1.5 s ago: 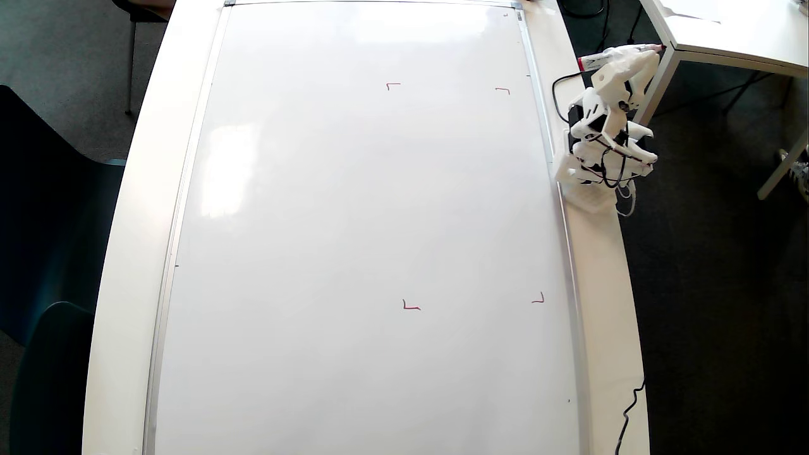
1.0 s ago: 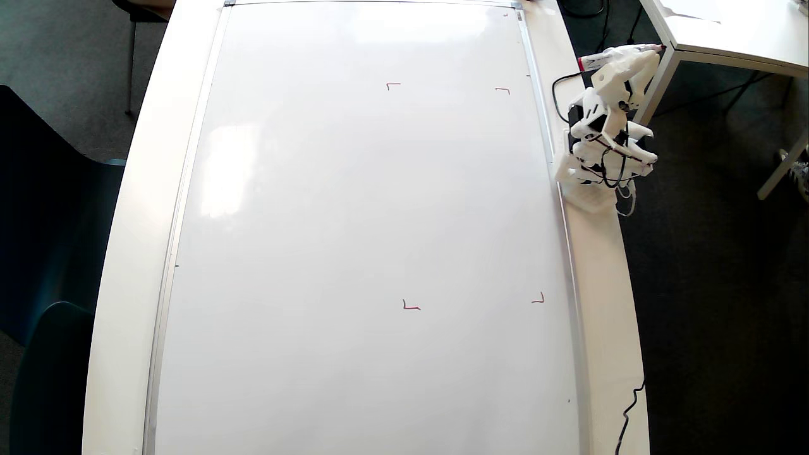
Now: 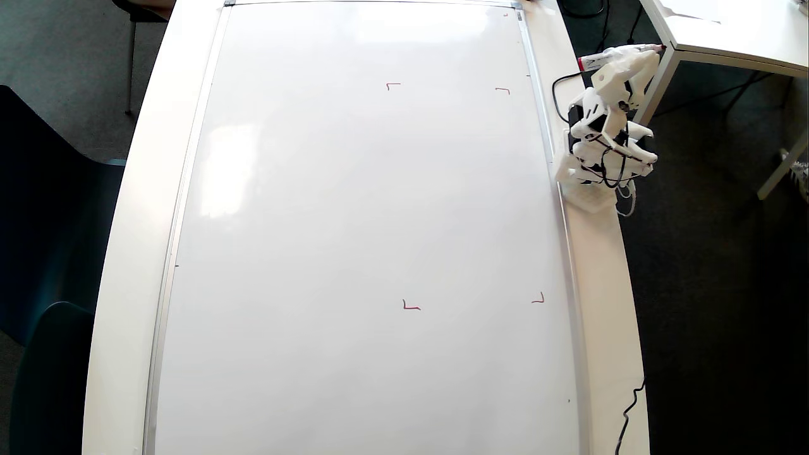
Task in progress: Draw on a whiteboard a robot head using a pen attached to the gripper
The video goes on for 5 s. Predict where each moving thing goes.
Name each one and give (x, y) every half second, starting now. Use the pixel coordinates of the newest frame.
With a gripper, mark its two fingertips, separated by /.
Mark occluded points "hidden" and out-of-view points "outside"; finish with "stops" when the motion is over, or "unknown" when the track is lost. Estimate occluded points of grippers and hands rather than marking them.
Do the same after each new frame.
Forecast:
white marker with red end: (621, 56) (621, 56) (621, 56) (621, 56) (621, 56) (621, 56) (618, 54) (596, 45) (542, 30) (488, 15) hidden
gripper: (654, 52)/(654, 52) (654, 52)/(654, 52) (654, 52)/(654, 52) (654, 52)/(654, 52) (654, 52)/(654, 52) (654, 52)/(654, 52) (654, 52)/(654, 52) (632, 31)/(632, 31) outside outside outside

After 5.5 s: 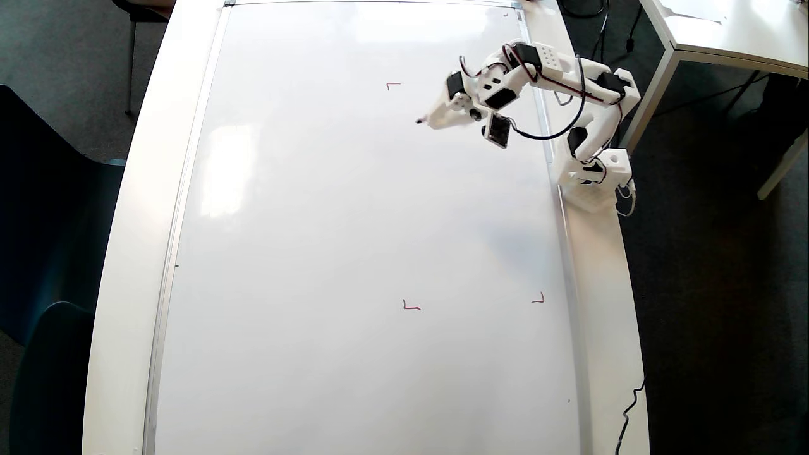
white marker with red end: (456, 107) (486, 132) (484, 161) (469, 180) (467, 188) (451, 200) (446, 208) (443, 215) (460, 213) (489, 207) (513, 200)
gripper: (414, 122)/(414, 122) (474, 167)/(474, 167) (453, 196)/(453, 196) (465, 205)/(465, 205) (459, 211)/(459, 211) (436, 230)/(436, 230) (431, 240)/(431, 240) (425, 249)/(425, 249) (438, 245)/(438, 245) (485, 237)/(485, 237) (505, 230)/(505, 230)

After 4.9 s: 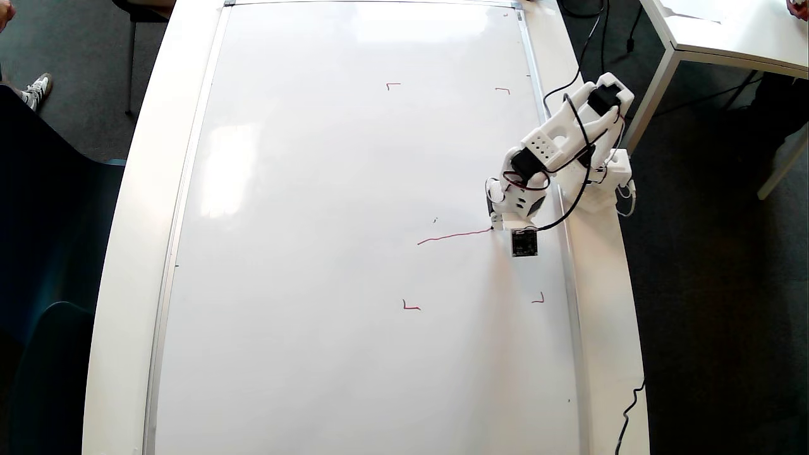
white marker with red end: (512, 202) (515, 190) (515, 168) (517, 128) (520, 112) (506, 112) (480, 114) (453, 120) (442, 135) (444, 171) (448, 203)
gripper: (503, 231)/(503, 231) (506, 228)/(506, 228) (498, 199)/(498, 199) (495, 153)/(495, 153) (495, 132)/(495, 132) (482, 130)/(482, 130) (447, 134)/(447, 134) (416, 132)/(416, 132) (411, 152)/(411, 152) (413, 199)/(413, 199) (419, 234)/(419, 234)

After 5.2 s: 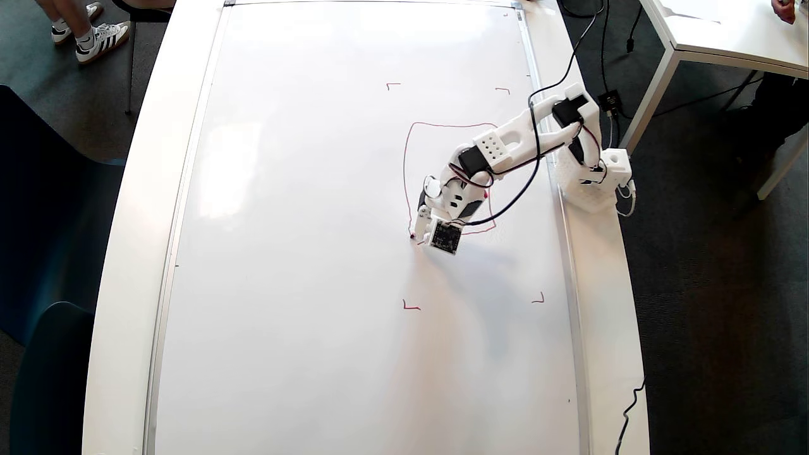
white marker with red end: (449, 212) (450, 217) (456, 209) (467, 196) (476, 188) (473, 184) (469, 184) (467, 188) (464, 192) (469, 188) (474, 184)
gripper: (421, 242)/(421, 242) (426, 251)/(426, 251) (424, 243)/(424, 243) (437, 223)/(437, 223) (438, 217)/(438, 217) (447, 206)/(447, 206) (432, 215)/(432, 215) (434, 220)/(434, 220) (439, 223)/(439, 223) (455, 218)/(455, 218) (451, 208)/(451, 208)

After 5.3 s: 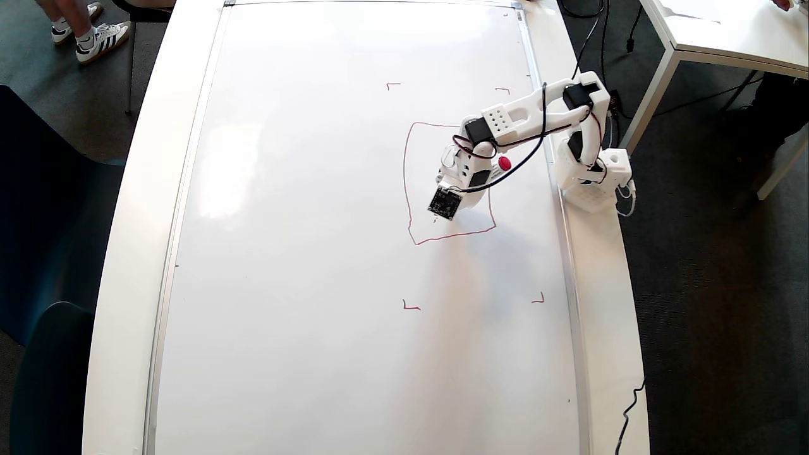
white marker with red end: (477, 182) (466, 184) (465, 195) (467, 191) (469, 175) (470, 147) (470, 136) (469, 137) (466, 141) (466, 145) (472, 146)
gripper: (449, 208)/(449, 208) (436, 211)/(436, 211) (436, 225)/(436, 225) (436, 223)/(436, 223) (435, 198)/(435, 198) (433, 167)/(433, 167) (435, 150)/(435, 150) (437, 156)/(437, 156) (429, 156)/(429, 156) (430, 167)/(430, 167) (430, 169)/(430, 169)

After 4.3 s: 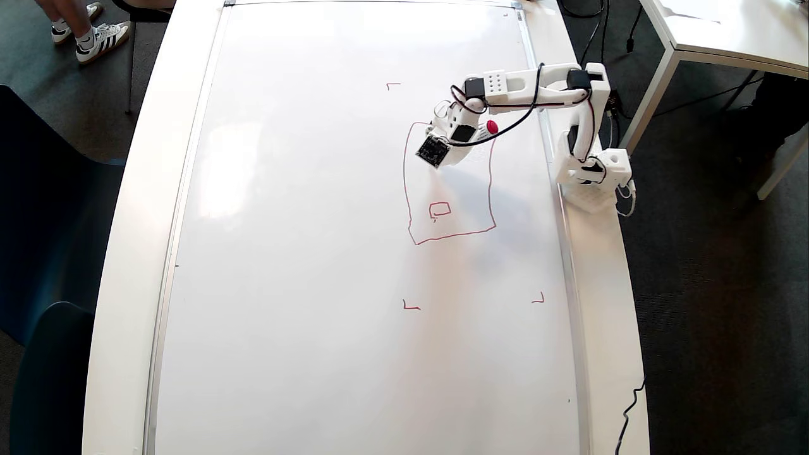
white marker with red end: (464, 144) (470, 146) (475, 147) (478, 145) (478, 139) (474, 139) (471, 139) (466, 141) (462, 143) (475, 147) (491, 155)
gripper: (429, 163)/(429, 163) (430, 169)/(430, 169) (439, 169)/(439, 169) (447, 169)/(447, 169) (450, 158)/(450, 158) (449, 156)/(449, 156) (434, 153)/(434, 153) (432, 166)/(432, 166) (422, 161)/(422, 161) (446, 175)/(446, 175) (461, 178)/(461, 178)

